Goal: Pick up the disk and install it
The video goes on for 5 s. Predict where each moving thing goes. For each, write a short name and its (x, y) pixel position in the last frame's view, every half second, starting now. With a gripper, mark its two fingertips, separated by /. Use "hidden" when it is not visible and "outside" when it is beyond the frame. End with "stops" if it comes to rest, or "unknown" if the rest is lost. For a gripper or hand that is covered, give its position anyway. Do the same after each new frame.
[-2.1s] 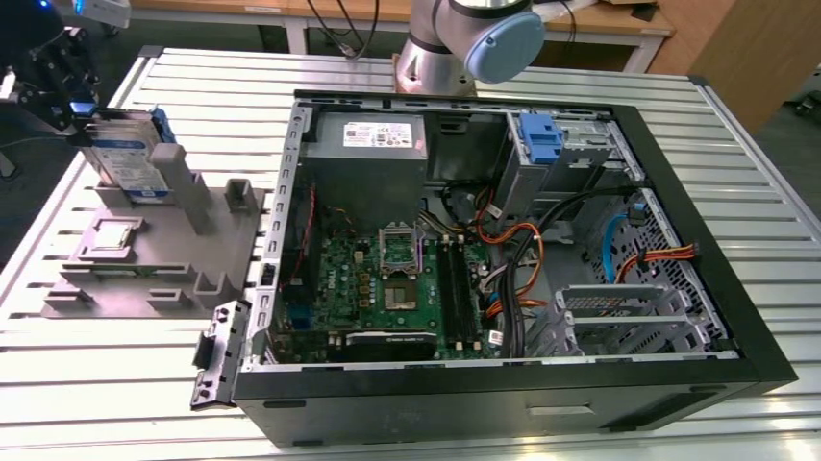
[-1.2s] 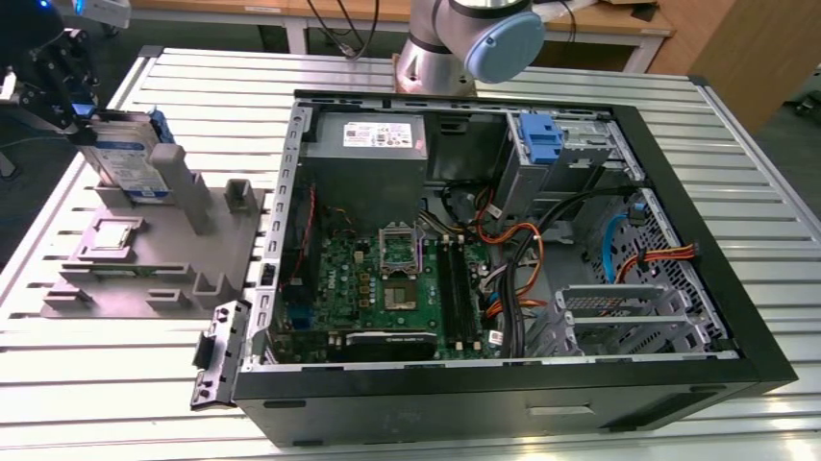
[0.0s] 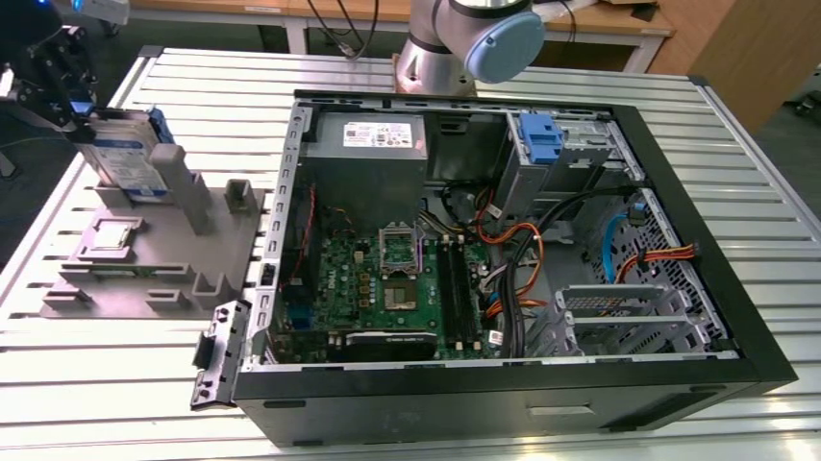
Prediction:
gripper: (96, 127)/(85, 142) (94, 125)/(84, 141) (93, 124)/(82, 139) (92, 122)/(81, 137) (90, 120)/(79, 135) (89, 118)/(78, 133) (88, 116)/(77, 131) stops

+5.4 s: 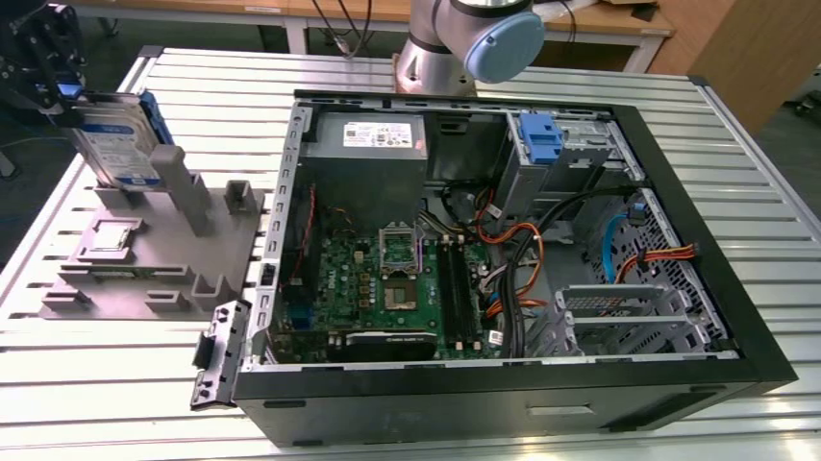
hard disk in blue caddy: (122, 141) (121, 140) (121, 140) (119, 138) (118, 136) (117, 134) (116, 132) (114, 129) stops
gripper: (85, 111)/(74, 127) (84, 111)/(73, 126) (84, 109)/(72, 124) (83, 108)/(71, 123) (81, 106)/(70, 121) (80, 103)/(68, 118) (78, 101)/(66, 116) (77, 99)/(65, 114) stops

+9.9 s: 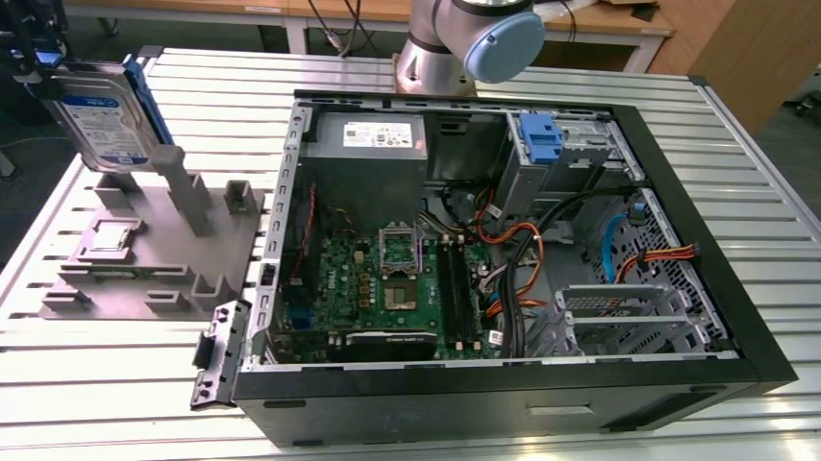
hard disk in blue caddy: (106, 115) (106, 114) (105, 113) (104, 111) (103, 110) (103, 108) (102, 107) (101, 105) stops
gripper: (67, 83)/(54, 98) (66, 82)/(54, 97) (66, 81)/(53, 96) (65, 80)/(52, 95) (64, 78)/(51, 93) (62, 75)/(49, 90) (60, 72)/(47, 87) stops

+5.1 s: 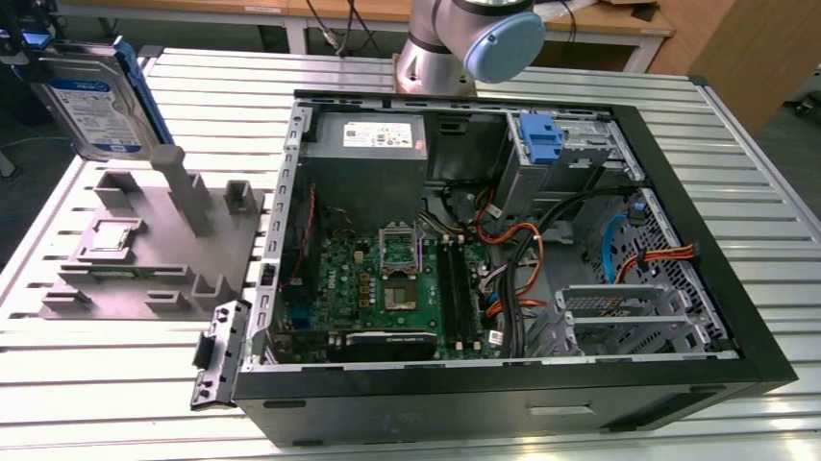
hard disk in blue caddy: (99, 100) (97, 98) (96, 96) (94, 93) (93, 91) (92, 89) stops
gripper: (57, 67)/(43, 82) (55, 63)/(41, 78) (53, 61)/(39, 76) (52, 58)/(38, 73) (50, 56)/(36, 71) (49, 53)/(34, 68) stops

